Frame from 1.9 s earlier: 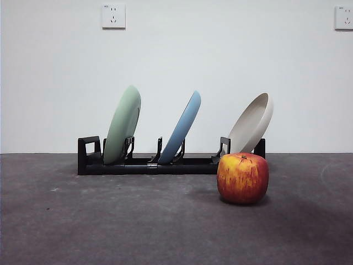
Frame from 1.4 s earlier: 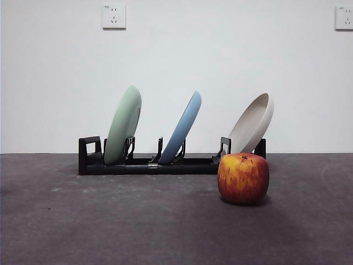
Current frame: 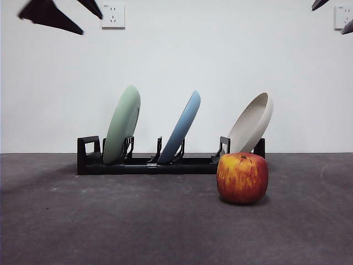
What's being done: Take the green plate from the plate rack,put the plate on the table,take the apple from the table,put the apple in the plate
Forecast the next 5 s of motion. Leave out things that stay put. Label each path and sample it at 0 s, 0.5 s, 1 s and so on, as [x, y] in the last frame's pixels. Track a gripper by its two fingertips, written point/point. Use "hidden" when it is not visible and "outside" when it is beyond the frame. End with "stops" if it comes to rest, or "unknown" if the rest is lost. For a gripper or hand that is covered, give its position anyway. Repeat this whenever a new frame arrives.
green plate: [122, 125] [122, 125] [122, 125] [123, 124] [121, 68] [107, 5] [98, 44] [113, 158] [119, 185] [119, 192] [119, 192]
left gripper: [83, 34]/[102, 19] [115, 78]/[133, 66] [120, 100]/[139, 91] [134, 94]/[137, 94] [134, 67]/[137, 68] outside outside [145, 146]/[147, 150] [151, 182]/[159, 188] [149, 145]/[184, 157] outside
right gripper: [312, 10]/[341, 34] [313, 11]/[342, 35] [313, 12]/[342, 35] [313, 12]/[342, 35] [313, 12]/[343, 35] [313, 12]/[342, 35] [313, 12]/[342, 35] [315, 14]/[346, 36] [314, 14]/[344, 36] [291, 12]/[324, 38] [234, 44]/[279, 62]

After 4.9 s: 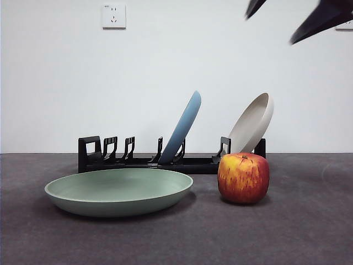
red-yellow apple: [243, 178] [246, 179] [235, 164] [170, 122] [130, 174] stops
right gripper: [247, 18]/[291, 43] [222, 118]/[267, 121] [209, 168]/[254, 160] [146, 124]/[190, 121] [104, 180]/[150, 170] [99, 182]/[151, 174] [102, 132]/[159, 136] [110, 71]/[166, 86] outside [262, 42]/[265, 46] [269, 75]/[273, 80]

